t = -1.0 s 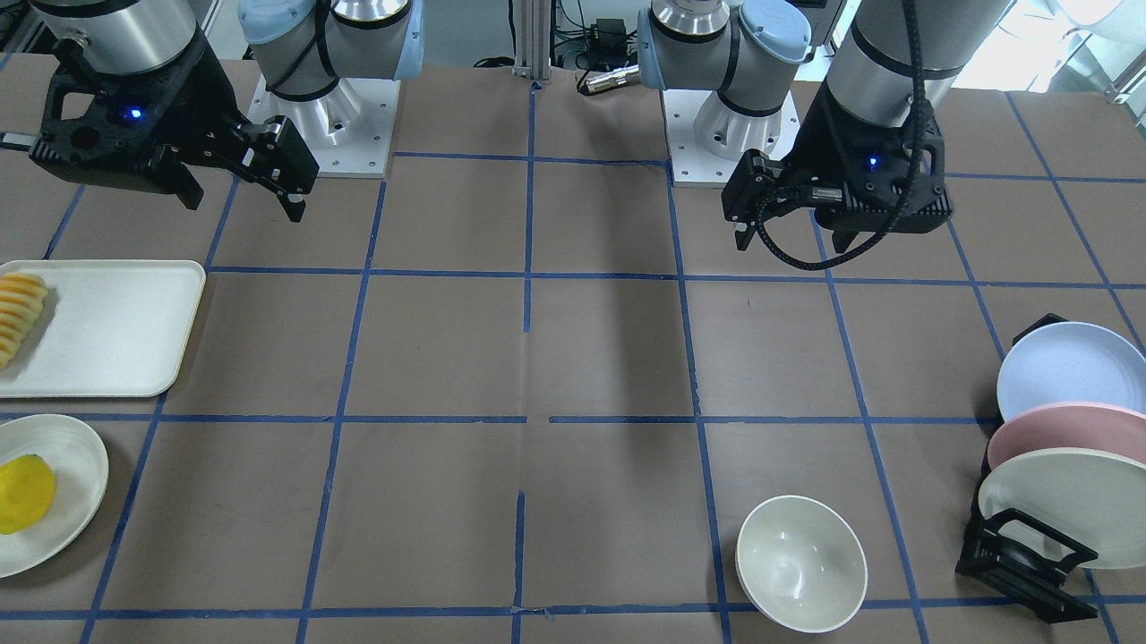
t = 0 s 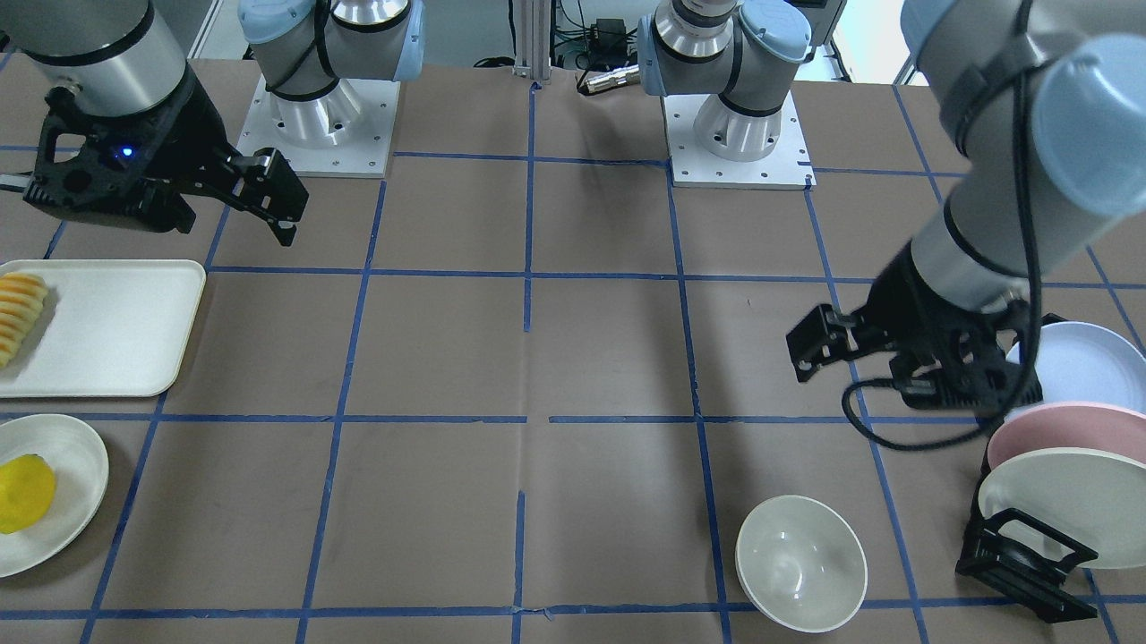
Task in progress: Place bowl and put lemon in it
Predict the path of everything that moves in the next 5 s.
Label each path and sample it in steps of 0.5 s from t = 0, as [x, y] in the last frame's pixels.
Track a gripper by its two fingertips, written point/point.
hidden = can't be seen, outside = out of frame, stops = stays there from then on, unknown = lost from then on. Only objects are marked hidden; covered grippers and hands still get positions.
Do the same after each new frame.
white bowl: [800, 563] [800, 563] [800, 563] [800, 563] [786, 556] [711, 512] [636, 468] [561, 426] [511, 398] [517, 403] [524, 407]
yellow lemon: [21, 494] [21, 494] [21, 494] [21, 494] [21, 494] [19, 494] [14, 486] [8, 471] [19, 451] [140, 424] [282, 399]
robot's left gripper: [887, 371]/[800, 372] [913, 514]/[833, 516] [901, 558]/[830, 561] [876, 566]/[813, 568] [839, 568]/[835, 568] [791, 533]/[791, 533] [646, 465]/[646, 465] [582, 415]/[582, 415] [567, 411]/[567, 411] [572, 414]/[567, 414] [649, 419]/[591, 415]
robot's right gripper: [285, 244]/[192, 232] [167, 338]/[76, 324] [100, 427]/[8, 415] [47, 468]/outside [38, 487]/outside [37, 492]/outside [52, 496]/outside [38, 490]/outside [37, 451]/outside [160, 413]/[103, 410] [312, 391]/[256, 385]

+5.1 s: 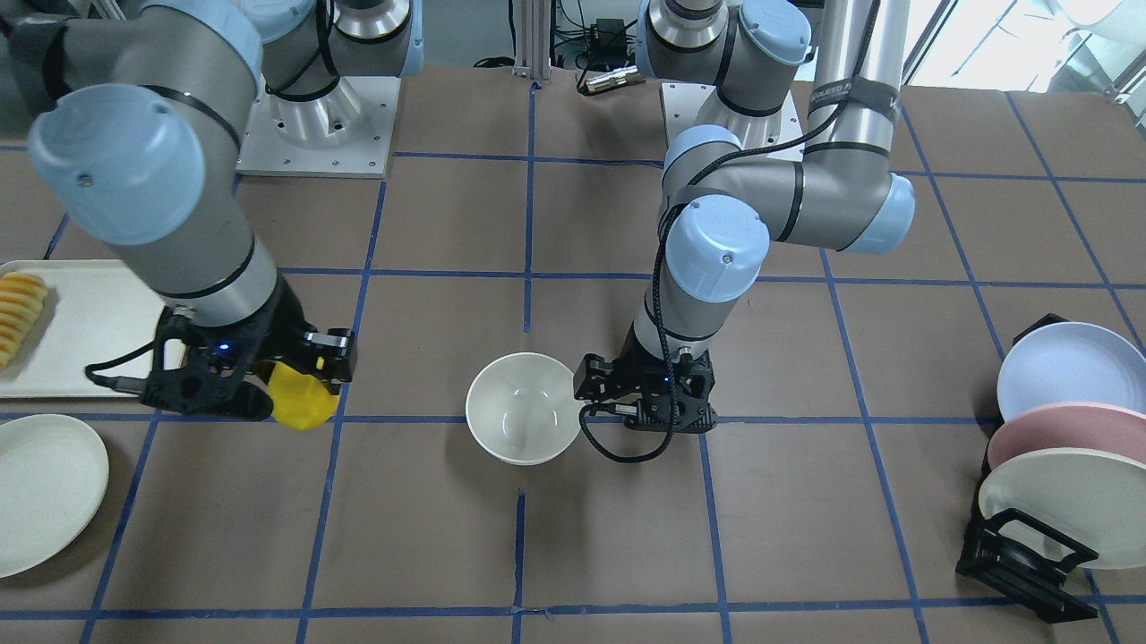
yellow lemon: [301, 395] [390, 396] [479, 397] [522, 399] [525, 403] [526, 408] stops
robot's left gripper: [660, 412]/[597, 410] [750, 323]/[669, 321] [803, 237]/[714, 233] [816, 239]/[728, 230] [818, 243]/[730, 233] [824, 241]/[735, 231] [825, 234]/[735, 224] [819, 232]/[730, 223] stops
robot's right gripper: [333, 388]/[278, 382] [456, 386]/[404, 381] [539, 396]/[492, 391] [547, 391]/[504, 386] [553, 394]/[511, 390] [554, 401]/[501, 396] [545, 405]/[478, 398] [439, 367]/[363, 355] [357, 264]/[271, 259] [320, 228]/[233, 224] [300, 227]/[212, 223]

